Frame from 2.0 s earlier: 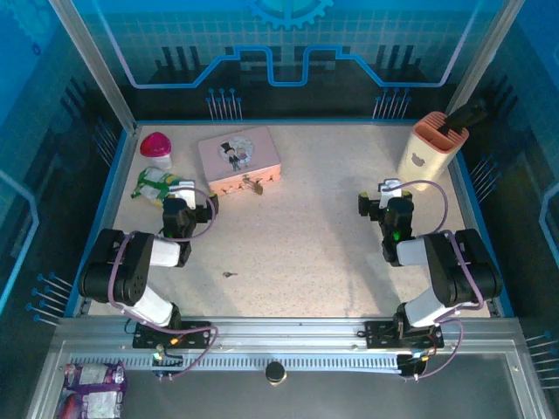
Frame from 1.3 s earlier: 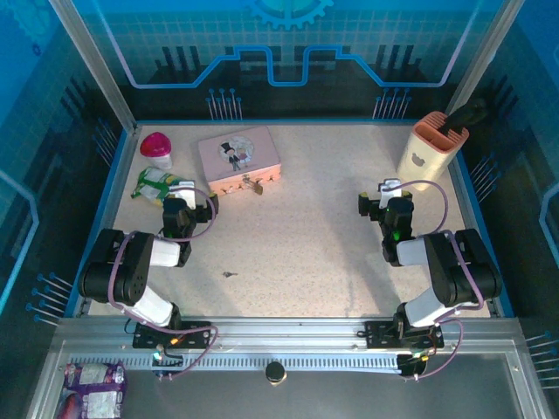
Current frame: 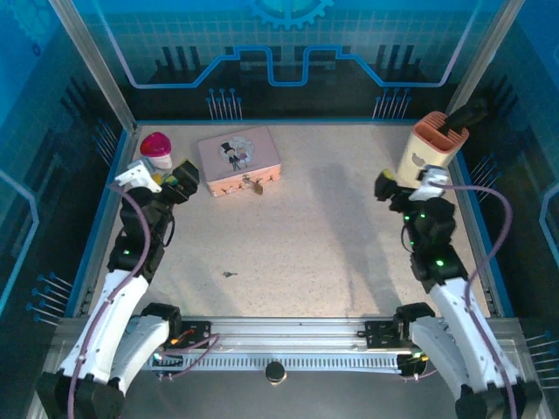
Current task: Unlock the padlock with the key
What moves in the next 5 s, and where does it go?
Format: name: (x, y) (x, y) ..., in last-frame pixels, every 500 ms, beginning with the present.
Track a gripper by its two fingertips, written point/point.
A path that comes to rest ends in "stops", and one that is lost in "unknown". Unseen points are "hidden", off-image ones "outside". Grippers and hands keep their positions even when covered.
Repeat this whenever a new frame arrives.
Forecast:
small metal key: (229, 274) (229, 274) (229, 274) hidden hidden hidden hidden hidden hidden hidden (289, 216)
robot's left gripper: (160, 175)/(187, 162) (189, 213)/(214, 202) (175, 229)/(205, 218) (140, 243)/(169, 223) (134, 249)/(161, 228) (134, 250)/(159, 228) (134, 250)/(159, 228) (134, 250)/(159, 228) (144, 243)/(171, 225) (207, 224)/(233, 219) (256, 227)/(268, 237)
robot's right gripper: (386, 171)/(420, 177) (373, 212)/(401, 218) (295, 249)/(319, 243) (223, 268)/(247, 260) (220, 271)/(234, 267) (224, 275)/(234, 272) (225, 276)/(232, 274) (227, 275)/(231, 274) (242, 271)/(243, 271) (260, 241)/(261, 241) (290, 213)/(291, 213)

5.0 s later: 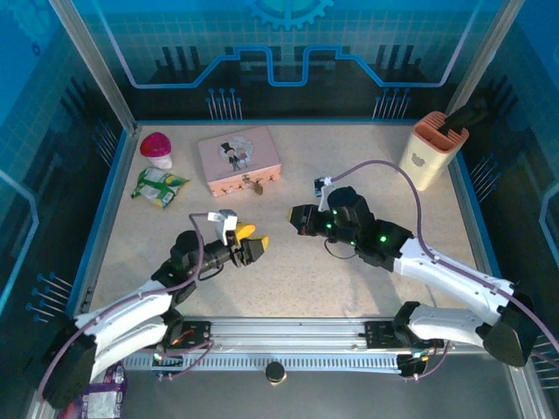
small metal key: (289, 216) (293, 229) (287, 232) (287, 233) (287, 233) (288, 233) (297, 231) (305, 228) (308, 232) (304, 248) (303, 252)
robot's left gripper: (255, 227)/(267, 237) (283, 225)/(287, 238) (288, 228)/(289, 235) (289, 229)/(291, 238) (289, 229)/(291, 241) (290, 232)/(291, 239) (290, 235)/(290, 236) (307, 211)/(307, 212) (297, 237)/(297, 237) (295, 252)/(295, 252) (294, 252)/(294, 252)
robot's right gripper: (290, 213)/(291, 213) (294, 222)/(295, 222) (291, 226)/(291, 226) (289, 226)/(289, 226) (289, 226)/(289, 226) (289, 225)/(290, 225) (290, 224)/(291, 224) (325, 232)/(338, 228) (315, 250)/(329, 237) (304, 255)/(311, 242) (305, 254)/(308, 248)

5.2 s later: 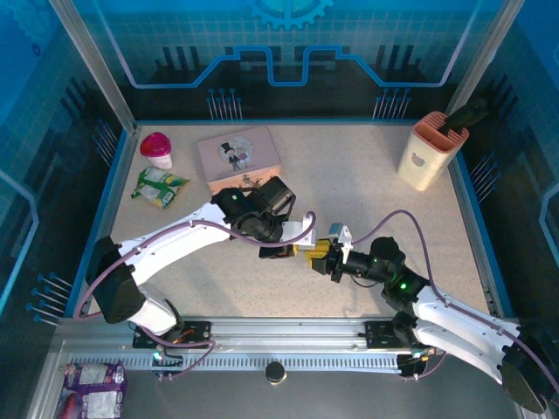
small metal key: (303, 252) (303, 252) (309, 242) (306, 240) (300, 240) (295, 240) (295, 241) (295, 243) (295, 244) (299, 242) (310, 236)
robot's left gripper: (294, 252)/(294, 253) (294, 254)/(294, 255) (294, 232)/(295, 244) (283, 216)/(290, 232) (290, 227)/(292, 240) (292, 238)/(292, 240) (292, 236)/(292, 237) (292, 238)/(292, 239) (293, 244)/(293, 244) (293, 240)/(293, 245) (263, 202)/(275, 212)
robot's right gripper: (305, 253)/(308, 248) (305, 253)/(306, 251) (311, 243)/(312, 243) (307, 240)/(308, 240) (302, 240)/(302, 240) (297, 243)/(297, 243) (299, 244)/(301, 239) (300, 247)/(304, 237) (298, 247)/(299, 244) (299, 245)/(300, 244) (318, 235)/(319, 235)

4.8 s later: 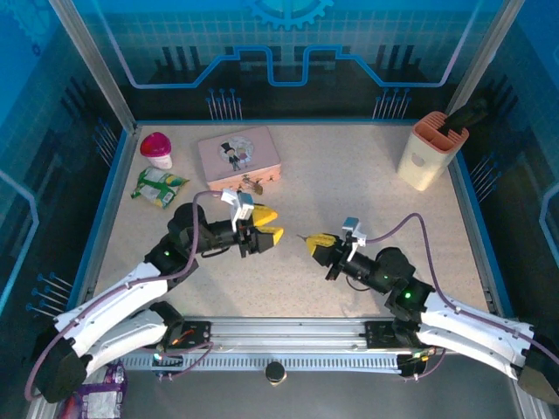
small metal key: (303, 238) (318, 234) (321, 233) (321, 234) (323, 236) (326, 237) (335, 240) (328, 245) (323, 248) (318, 250) (316, 251)
pink tin box: (239, 161) (239, 161) (239, 161) (239, 161) (239, 161) (241, 159) (247, 171) (281, 189) (281, 192) (281, 196) (280, 198)
brass padlock: (256, 187) (256, 187) (256, 187) hidden hidden (264, 188) (271, 203) (290, 226) (289, 230) (288, 235) (287, 237)
robot's left gripper: (277, 215)/(283, 229) (243, 196)/(259, 196) (244, 196)/(257, 191) (247, 186)/(257, 179) (251, 183)/(258, 177) (256, 181)/(257, 181) (268, 196)/(269, 196) (290, 219)/(291, 219) (277, 231)/(284, 232) (272, 245)/(285, 245) (278, 242)/(292, 239)
robot's right gripper: (309, 239)/(309, 238) (323, 236)/(324, 236) (327, 236)/(328, 236) (327, 237)/(327, 237) (329, 239)/(329, 239) (331, 240)/(331, 240) (339, 242)/(340, 242) (333, 247)/(333, 247) (331, 247)/(331, 247) (326, 252)/(326, 252) (319, 252)/(319, 253)

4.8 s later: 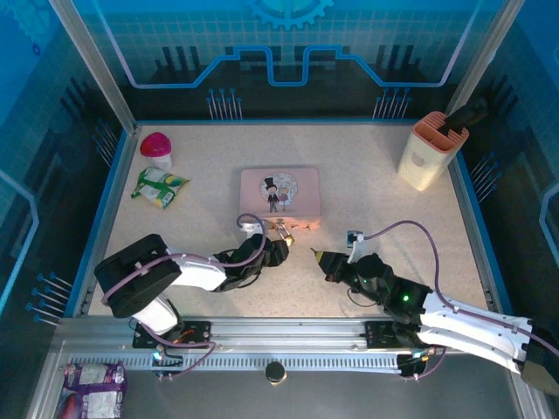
small metal key: (314, 251) (318, 250) (320, 251) (315, 257) (303, 259) (299, 252) (299, 250) (300, 248) stops
robot's left gripper: (271, 246)/(284, 245) (282, 238)/(294, 236) (286, 237)/(290, 236) (286, 239)/(288, 239) (288, 241)/(290, 240) (287, 240)/(289, 239) (288, 237)/(289, 236) (288, 233)/(290, 232) stops
robot's right gripper: (319, 253)/(320, 253) (322, 252)/(322, 252) (325, 253)/(326, 253) (324, 260)/(324, 260) (306, 261)/(306, 261) (305, 253)/(305, 254) (302, 253)/(302, 253) (308, 249)/(308, 250) (304, 251)/(305, 252) (303, 248)/(303, 249) (302, 246)/(302, 247)

